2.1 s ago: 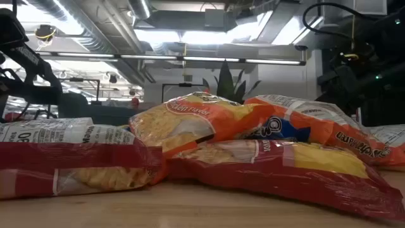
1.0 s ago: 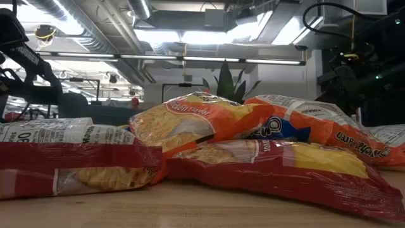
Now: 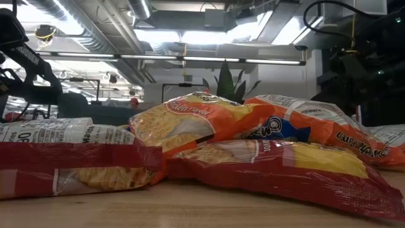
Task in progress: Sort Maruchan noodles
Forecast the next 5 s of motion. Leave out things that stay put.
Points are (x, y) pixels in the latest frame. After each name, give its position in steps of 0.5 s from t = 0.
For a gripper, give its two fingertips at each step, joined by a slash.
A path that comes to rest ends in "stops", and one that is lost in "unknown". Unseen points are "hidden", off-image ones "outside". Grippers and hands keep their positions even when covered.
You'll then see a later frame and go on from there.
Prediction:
robot's left gripper: outside outside outside outside (63, 27)/(63, 27) (78, 37)/(78, 37) outside outside outside outside outside
robot's right gripper: (305, 103)/(305, 103) (300, 77)/(300, 77) (303, 54)/(302, 55) (305, 54)/(305, 54) (309, 24)/(300, 40) (314, 19)/(300, 42) (315, 35)/(303, 55) (322, 64)/(312, 79) (314, 63)/(300, 76) (304, 53)/(279, 67) (313, 94)/(280, 102)

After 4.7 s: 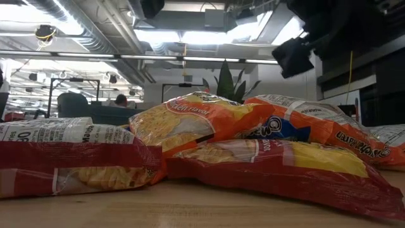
orange Maruchan packet with white label: (318, 126) (325, 129) (331, 132) (331, 132) (331, 132) (331, 132) (331, 132) (335, 132) (338, 131) (336, 130) (333, 130)
blue soy sauce noodle packet: (256, 139) (256, 138) (255, 138) (255, 138) (255, 138) (255, 138) (255, 138) (253, 138) (250, 138) stops
robot's left gripper: outside outside outside (240, 26)/(244, 10) (277, 76)/(286, 65) (274, 97)/(286, 84) (276, 114)/(290, 98) (272, 132)/(287, 120) (259, 145)/(274, 136) (257, 147)/(273, 138) (257, 147)/(272, 138)
robot's right gripper: (321, 51)/(287, 70) (311, 108)/(279, 114) (313, 66)/(282, 76) outside/(386, 66) outside outside outside outside outside/(384, 69) (385, 134)/(339, 104) (357, 129)/(325, 96)

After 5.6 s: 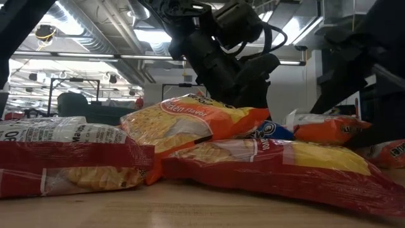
orange Maruchan packet with white label: (330, 129) (325, 126) (318, 124) (308, 116) (288, 65) (216, 3) hidden hidden hidden hidden hidden
dark red noodle packet with white label: (63, 157) (61, 157) (59, 158) (48, 158) stops
robot's left gripper: (257, 147)/(272, 139) (257, 148)/(273, 138) (257, 148)/(273, 138) (257, 143)/(273, 131) (255, 51)/(267, 27) outside outside outside outside outside outside
robot's right gripper: (342, 140)/(314, 110) (323, 126)/(303, 95) (320, 139)/(300, 111) (310, 121)/(303, 112) (287, 64)/(282, 57) outside outside outside outside outside outside

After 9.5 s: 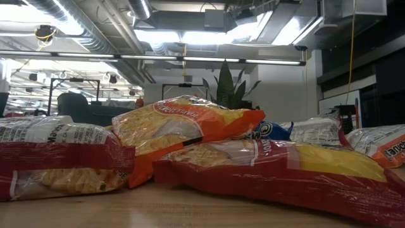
orange chicken flavor noodle packet: (181, 130) (181, 130) (181, 130) (181, 130) (181, 130) (180, 131) (179, 133) (179, 134) (181, 135) (187, 135) (167, 90)
dark red noodle packet with white label: (48, 158) (48, 158) (48, 158) (48, 158) (48, 158) (45, 158) (39, 158) (38, 158) (36, 159) stops
robot's left gripper: outside outside outside outside (148, 64)/(164, 48) (119, 128)/(133, 120) (122, 135)/(137, 128) (126, 135)/(140, 128) (134, 132)/(149, 124) (147, 116)/(162, 105) (154, 22)/(168, 4)
robot's right gripper: outside outside/(278, 20) (226, 68)/(235, 91) (214, 58)/(223, 85) (214, 74)/(223, 102) (213, 77)/(220, 106) (190, 67)/(204, 109) (179, 85)/(199, 125) (159, 98)/(185, 133) (172, 116)/(183, 129) (165, 90)/(170, 98)

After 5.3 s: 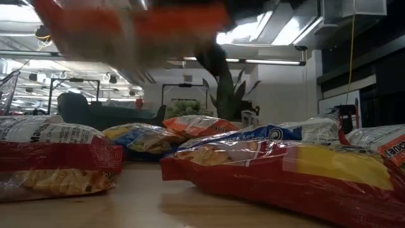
robot's right gripper: (124, 14)/(129, 27) outside outside outside outside outside outside outside (87, 19)/(94, 22) (224, 97)/(222, 94) (330, 99)/(328, 99)

